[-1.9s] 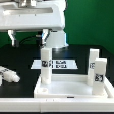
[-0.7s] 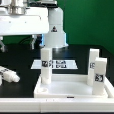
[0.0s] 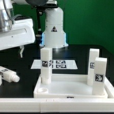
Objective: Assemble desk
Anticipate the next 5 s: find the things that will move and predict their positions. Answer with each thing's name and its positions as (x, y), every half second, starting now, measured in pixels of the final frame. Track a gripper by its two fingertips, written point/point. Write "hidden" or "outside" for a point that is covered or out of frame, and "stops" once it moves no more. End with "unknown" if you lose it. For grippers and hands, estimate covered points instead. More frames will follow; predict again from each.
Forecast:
white threaded desk leg: (5, 74) (5, 74) (5, 74) (8, 72) (13, 69) (16, 65) (20, 64) (20, 64) (21, 66) (21, 68) (21, 68)
gripper: outside/(17, 59) outside/(14, 63) outside/(12, 69) outside/(9, 70) (10, 66)/(15, 63) (8, 65)/(11, 62) (15, 65)/(14, 62) (19, 66)/(16, 63) (19, 66)/(14, 63) (15, 63)/(13, 56) (9, 63)/(15, 56)

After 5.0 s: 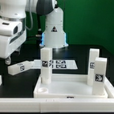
white threaded desk leg: (21, 68) (21, 68) (21, 68) (21, 68) (21, 68) (21, 68) (21, 68) (21, 68) (21, 68) (20, 66) (16, 58)
gripper: (9, 63)/(15, 56) (3, 60)/(18, 56) (4, 60)/(22, 58) (9, 62)/(24, 64) (13, 63)/(26, 66) (10, 61)/(21, 63) (7, 65)/(17, 67) (11, 66)/(19, 69) (13, 67)/(19, 69) (13, 63)/(17, 64) (9, 55)/(14, 55)

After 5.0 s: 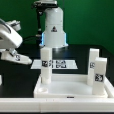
white threaded desk leg: (16, 58) (16, 49) (30, 50) (39, 53) (43, 59) (46, 65) (44, 69) (43, 71) (44, 72) (45, 73) (45, 73)
gripper: (9, 55)/(14, 55) (7, 43)/(14, 42) (20, 41)/(28, 41) (36, 43)/(45, 43) (40, 51)/(50, 51) (43, 54)/(54, 54) (39, 58)/(49, 58) (40, 62)/(50, 63) (40, 63)/(52, 64) (35, 62)/(57, 62) (35, 62)/(51, 63)

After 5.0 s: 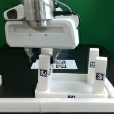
white threaded desk leg: (45, 73) (44, 73) (44, 74) (46, 74) (47, 75) (46, 75) (46, 75) (46, 75) (46, 76) stops
gripper: (35, 62)/(51, 63) (41, 62)/(48, 64) (44, 63)/(45, 65) (43, 62)/(50, 65) (38, 63)/(55, 64) (39, 65)/(60, 65) (45, 64)/(53, 66) (51, 64)/(52, 67) (45, 64)/(59, 68) (38, 65)/(59, 66) (40, 65)/(53, 66)

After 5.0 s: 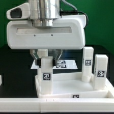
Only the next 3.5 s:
white threaded desk leg: (47, 76) (47, 76) (47, 77) (47, 77) (47, 77) (47, 77) (47, 76) (44, 77)
gripper: (40, 65)/(53, 66) (44, 64)/(49, 66) (44, 65)/(44, 67) (42, 64)/(57, 68) (36, 67)/(59, 68) (43, 67)/(52, 68) (44, 66)/(47, 68) (45, 66)/(43, 69)

